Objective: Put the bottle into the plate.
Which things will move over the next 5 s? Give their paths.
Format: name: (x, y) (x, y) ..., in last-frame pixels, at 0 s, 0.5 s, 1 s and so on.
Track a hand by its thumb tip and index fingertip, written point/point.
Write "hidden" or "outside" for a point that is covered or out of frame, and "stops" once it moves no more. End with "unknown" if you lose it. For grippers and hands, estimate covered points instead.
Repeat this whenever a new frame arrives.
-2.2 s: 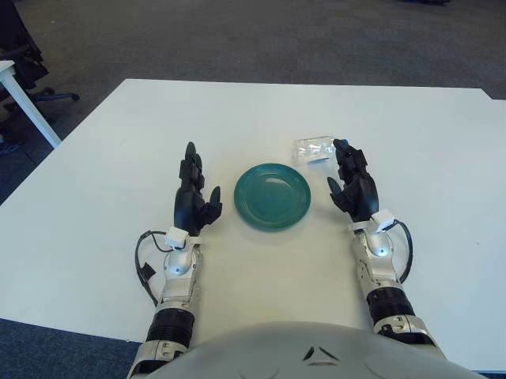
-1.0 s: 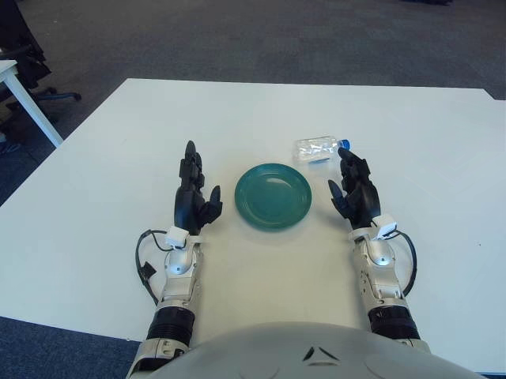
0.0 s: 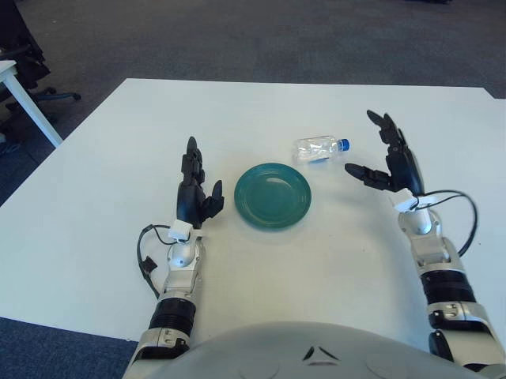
right robot hand: (346, 167)/(368, 111) (339, 161)/(339, 103) (331, 156)/(311, 96) (325, 156)/(294, 103) (326, 151)/(298, 101) (319, 150)/(300, 101) (314, 148)/(303, 101) (310, 147)/(303, 100) (308, 148)/(302, 101) (311, 152)/(306, 106) (315, 162)/(310, 118)

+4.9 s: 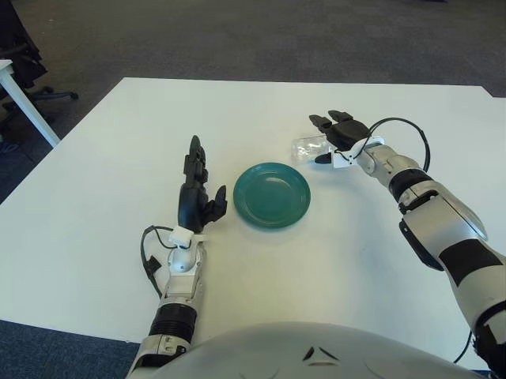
clear plastic bottle with blue cap: (317, 148) (318, 149) (319, 150) (321, 152) (338, 153) (344, 158) (346, 159) (342, 154) (327, 140) (311, 138) (296, 155)
left robot hand: (224, 186)/(195, 136) (226, 190)/(198, 140) (230, 194)/(202, 145) (233, 198)/(203, 148) (238, 204)/(206, 153) (241, 207)/(207, 156) (238, 204)/(203, 156) (235, 198)/(205, 152) (231, 186)/(209, 143) (229, 182)/(211, 137) (232, 187)/(209, 135)
right robot hand: (315, 160)/(310, 117) (315, 168)/(310, 125) (315, 172)/(311, 127) (319, 175)/(313, 130) (332, 174)/(331, 139) (339, 176)/(340, 146) (344, 177)/(343, 148) (340, 172)/(337, 142) (327, 158)/(320, 127) (314, 156)/(303, 124) (301, 172)/(287, 140)

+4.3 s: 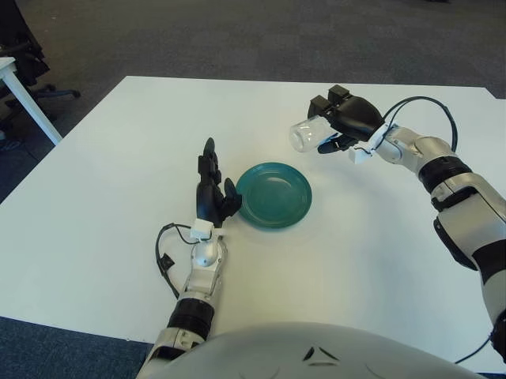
clear plastic bottle with blue cap: (318, 131) (302, 148) (286, 166) (277, 179) (279, 190) (283, 195) (281, 202) (283, 204) (283, 200) (281, 185) (284, 161)
left robot hand: (228, 179)/(211, 138) (231, 185)/(210, 136) (234, 191)/(209, 134) (236, 195)/(207, 134) (234, 197)/(204, 136) (232, 201)/(202, 138) stops
right robot hand: (319, 150)/(310, 118) (306, 166)/(293, 133) (293, 182)/(276, 149) (285, 195)/(266, 163) (286, 206)/(267, 175) (290, 210)/(271, 180) (289, 219)/(266, 186) (295, 222)/(256, 183) (294, 216)/(255, 170) (288, 202)/(257, 152) (284, 180)/(267, 138)

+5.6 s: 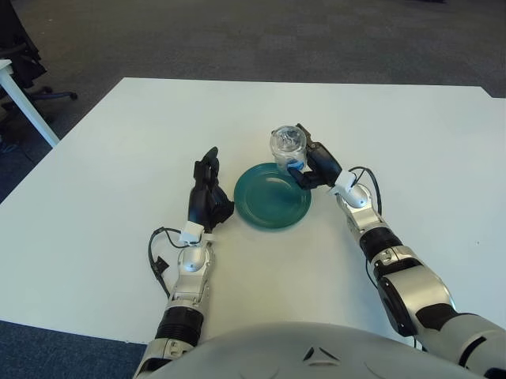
clear plastic bottle with blue cap: (290, 152) (290, 155) (289, 161) (290, 181) (286, 184) stops
right robot hand: (289, 169)/(273, 133) (288, 173)/(274, 137) (287, 181)/(278, 146) (296, 200)/(280, 167) (300, 201)/(275, 168) (306, 202)/(273, 167) (308, 205)/(268, 166) (305, 200)/(265, 161) (288, 182)/(263, 141) (303, 169)/(285, 128) (319, 156)/(307, 116)

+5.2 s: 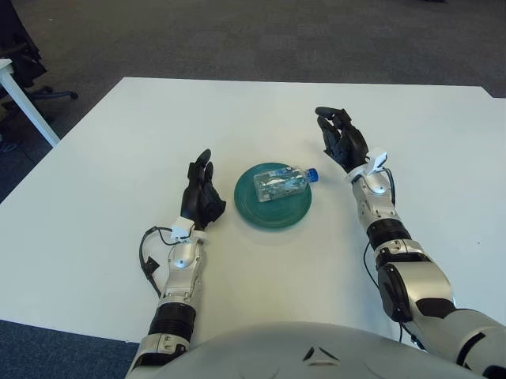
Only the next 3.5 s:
left robot hand: (225, 203)/(209, 150) (215, 204)/(199, 152) (205, 205)/(190, 154) (201, 211)/(188, 157) (201, 215)/(190, 160) (201, 217)/(190, 164) stops
right robot hand: (325, 151)/(315, 111) (326, 166)/(323, 127) (327, 181)/(331, 143) (327, 190)/(330, 149) stops

